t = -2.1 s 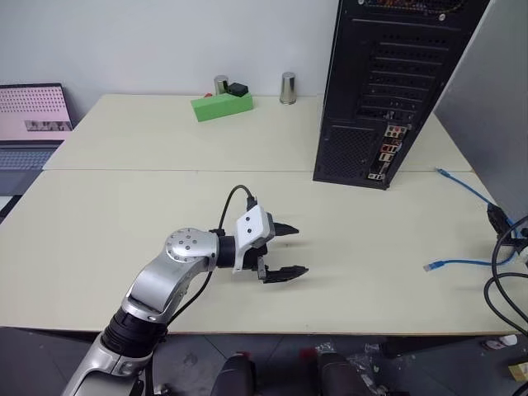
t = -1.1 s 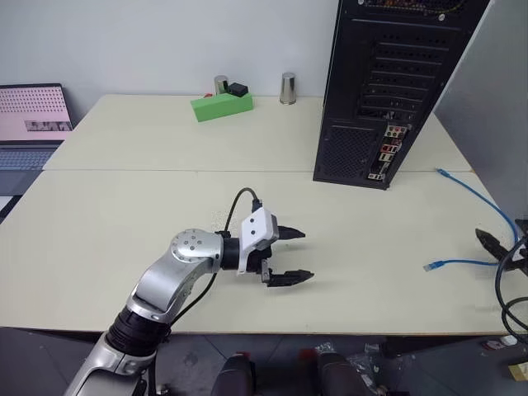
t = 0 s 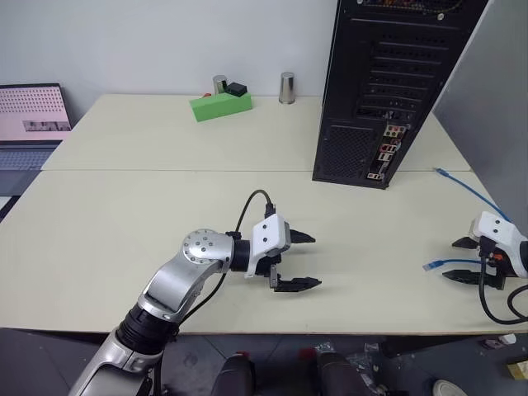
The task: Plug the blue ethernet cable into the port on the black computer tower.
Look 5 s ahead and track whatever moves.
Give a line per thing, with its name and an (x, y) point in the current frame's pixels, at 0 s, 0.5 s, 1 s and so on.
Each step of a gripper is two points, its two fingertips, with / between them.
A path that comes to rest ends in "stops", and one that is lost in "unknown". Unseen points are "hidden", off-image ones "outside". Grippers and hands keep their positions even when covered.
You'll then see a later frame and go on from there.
blue ethernet cable: (483, 226) (483, 226) (464, 229) (394, 240) (386, 240) (384, 241) (383, 240) (377, 247) (373, 247) stops
left gripper: (316, 240)/(322, 282) (314, 243)/(320, 285) (299, 241)/(304, 281) (292, 230)/(299, 265) (296, 234)/(300, 255) (300, 240)/(299, 247) (295, 243)/(295, 248) (295, 253)/(291, 262) (291, 243)/(285, 253) (292, 240)/(285, 250) (291, 238)/(285, 250)
right gripper: (442, 274)/(451, 244) (446, 270)/(447, 256) (423, 264)/(424, 261) (327, 253)/(328, 251) (317, 252)/(318, 249) (314, 252)/(314, 248) (314, 254)/(314, 245) (318, 253)/(323, 234) (297, 266)/(302, 247) (294, 260)/(299, 246) (296, 253)/(300, 247)

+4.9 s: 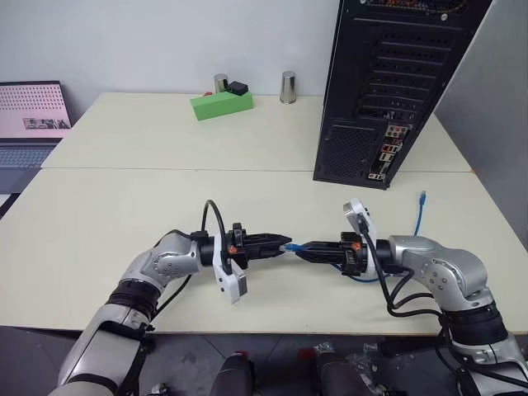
blue ethernet cable: (373, 250) (373, 251) (394, 239) (422, 221) (423, 212) stops
left gripper: (292, 240)/(285, 250) (286, 229)/(281, 248) (280, 189)/(295, 221) (311, 160)/(332, 186) (318, 163)/(338, 188) (318, 154)/(342, 183) stops
right gripper: (295, 253)/(299, 247) (296, 253)/(300, 247) (343, 214)/(347, 210) (387, 172)/(392, 169) (391, 159)/(397, 158) (383, 160)/(389, 158) (386, 154)/(393, 153) stops

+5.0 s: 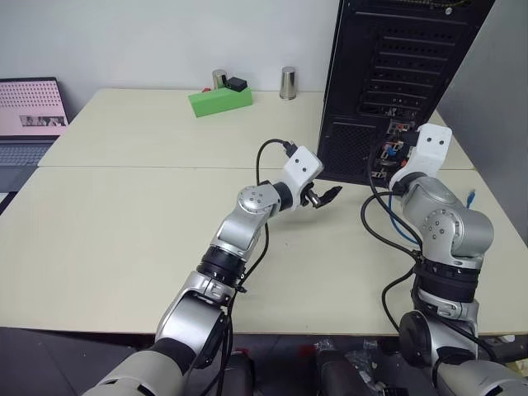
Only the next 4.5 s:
blue ethernet cable: (422, 209) (422, 208) (422, 208) (420, 207) (417, 205) (414, 204) (411, 203) (409, 202) (412, 204) (413, 205)
left gripper: (320, 157)/(342, 186) (320, 157)/(342, 186) (320, 157)/(342, 186) (321, 157)/(343, 186) (322, 157)/(344, 186) (323, 157)/(345, 186) (323, 157)/(345, 187) (323, 157)/(345, 187) (314, 160)/(335, 189) (300, 165)/(320, 192)
right gripper: (388, 156)/(394, 155) (387, 155)/(394, 154) (387, 154)/(394, 154) (385, 153)/(392, 152) (383, 152)/(390, 151) (380, 150)/(388, 149) (377, 148)/(385, 147) (374, 147)/(384, 146) (376, 161)/(403, 160) (376, 179)/(410, 176)

